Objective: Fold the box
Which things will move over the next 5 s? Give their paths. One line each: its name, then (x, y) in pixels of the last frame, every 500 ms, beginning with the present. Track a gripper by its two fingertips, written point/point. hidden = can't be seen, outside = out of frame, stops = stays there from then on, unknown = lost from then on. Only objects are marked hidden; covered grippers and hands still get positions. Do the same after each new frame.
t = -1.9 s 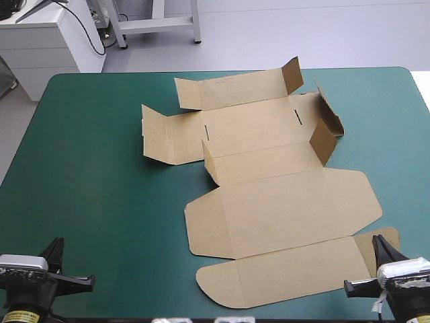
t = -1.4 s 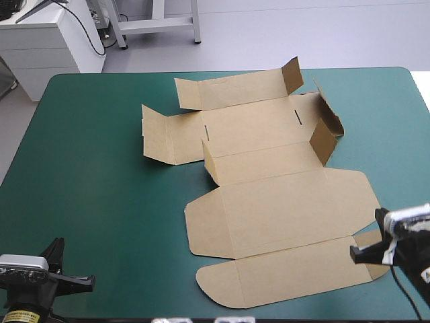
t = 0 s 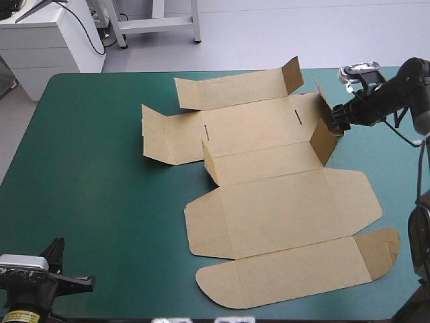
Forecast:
brown cardboard box: (272, 186) (272, 186) (275, 186) (272, 191) (243, 207) (228, 213) (231, 213) stops
left gripper: (57, 238)/(63, 238) (57, 238)/(63, 238) (57, 238)/(63, 238) (57, 238)/(63, 238) (57, 238)/(63, 238) (57, 238)/(63, 238) (57, 238)/(63, 238) (58, 236)/(64, 236) (62, 225)/(68, 226) (65, 215)/(72, 216) (79, 203)/(83, 206)
right gripper: (332, 126)/(345, 130) (325, 135)/(335, 137) (320, 139)/(327, 141) (299, 128)/(302, 132) (249, 122)/(249, 127) (238, 132)/(237, 138) (249, 111)/(247, 126) (263, 97)/(260, 119) (291, 114)/(294, 127) (320, 131)/(327, 136) (342, 156)/(349, 156)

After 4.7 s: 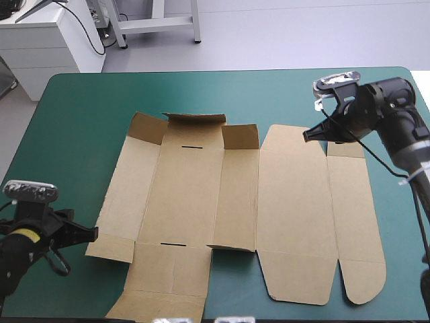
brown cardboard box: (232, 213) (232, 213) (232, 213) (232, 213) (233, 213) (235, 214) (237, 208) (238, 205) (238, 207) (241, 211) (245, 217)
left gripper: (67, 210)/(73, 211) (88, 198)/(91, 203) (107, 198)/(104, 205) (120, 198)/(112, 206) (131, 199)/(121, 206) (133, 201)/(128, 206) (152, 159)/(152, 163) (179, 126)/(182, 130) (204, 123)/(207, 128) (213, 129)/(214, 135) (215, 139)/(215, 145)
right gripper: (333, 138)/(342, 139) (349, 170)/(355, 169) (368, 197)/(374, 196) (371, 220)/(377, 219) (373, 238)/(380, 237) (372, 236)/(379, 236) (372, 234)/(379, 233) (372, 233)/(378, 232) (372, 233)/(378, 232) (371, 213)/(377, 212) (370, 185)/(376, 184)

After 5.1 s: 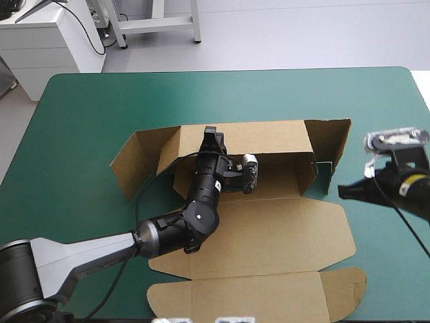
left gripper: (216, 141)/(216, 147) (216, 141)/(216, 147) (216, 141)/(216, 147) (216, 141)/(216, 147) (216, 141)/(216, 147) (216, 141)/(216, 147) (217, 141)/(217, 147) (217, 141)/(217, 147) (216, 141)/(216, 147) (220, 145)/(220, 155) (226, 149)/(224, 165)
right gripper: (370, 178)/(376, 177) (353, 156)/(359, 156) (340, 140)/(345, 141) (327, 123)/(332, 126) (331, 152)/(334, 156) (310, 177)/(313, 181) (297, 182)/(299, 186) (286, 182)/(288, 186) (293, 165)/(303, 164) (294, 156)/(306, 153) (293, 148)/(303, 145)

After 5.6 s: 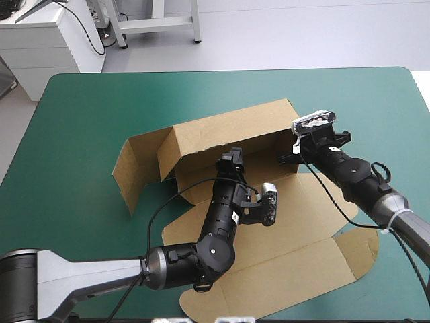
brown cardboard box: (247, 205) (247, 204) (247, 204) (247, 204) (239, 197) (241, 207) (243, 218) (246, 220) (249, 219) stops
left gripper: (232, 155)/(230, 177) (216, 167)/(215, 185) (179, 153)/(182, 160) (73, 139)/(76, 142) (67, 175)/(70, 179) (70, 179)/(72, 183) stops
right gripper: (292, 139)/(300, 136) (291, 138)/(299, 135) (290, 138)/(299, 135) (290, 138)/(299, 135) (295, 136)/(304, 134) (304, 145)/(313, 144) (313, 155)/(322, 154) (306, 150)/(315, 149) (294, 141)/(303, 140) (290, 124)/(305, 123) (286, 131)/(309, 129)

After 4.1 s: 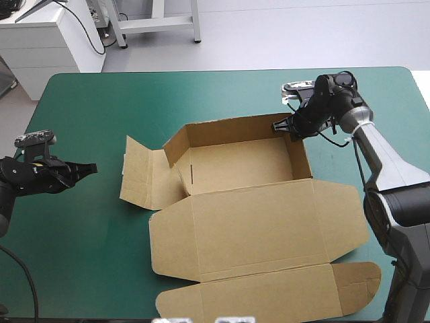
brown cardboard box: (250, 219) (249, 220) (249, 221) (249, 221) (249, 221) (250, 220) (262, 197) (264, 182) (262, 182) (276, 183) (289, 182)
left gripper: (71, 180)/(73, 184) (70, 180)/(72, 184) (70, 180)/(73, 184) (71, 180)/(73, 184) (71, 180)/(73, 184) (72, 180)/(74, 184) (73, 177)/(75, 181) (88, 168)/(90, 172) (118, 156)/(119, 160) (150, 146)/(151, 150) (179, 137)/(180, 141)
right gripper: (292, 139)/(300, 138) (289, 120)/(306, 119) (285, 135)/(310, 134) (282, 157)/(312, 155) (285, 160)/(309, 156) (292, 161)/(305, 158) (327, 137)/(336, 134) (347, 118)/(356, 116) (341, 117)/(351, 116) stops

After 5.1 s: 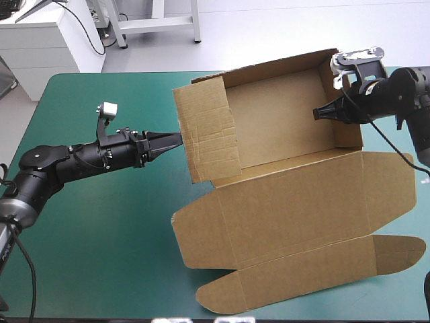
brown cardboard box: (290, 182) (284, 181) (278, 184) (286, 179) (289, 174) (288, 170) (284, 165) (256, 181) (244, 215) (240, 227) (243, 225)
left gripper: (182, 136)/(183, 141) (184, 137)/(185, 143) (187, 135)/(188, 140) (193, 133)/(192, 138) (199, 131)/(193, 141) (205, 130)/(191, 145) (191, 123)/(182, 136) (184, 123)/(171, 125) (184, 156)/(174, 156) (185, 168)/(176, 167) (196, 162)/(172, 159)
right gripper: (341, 115)/(351, 113) (339, 114)/(348, 112) (325, 116)/(335, 114) (322, 109)/(331, 107) (313, 103)/(323, 100) (302, 97)/(312, 93) (304, 93)/(314, 89) (310, 117)/(320, 116) (297, 162)/(306, 160) (293, 178)/(302, 176) (279, 162)/(313, 161)

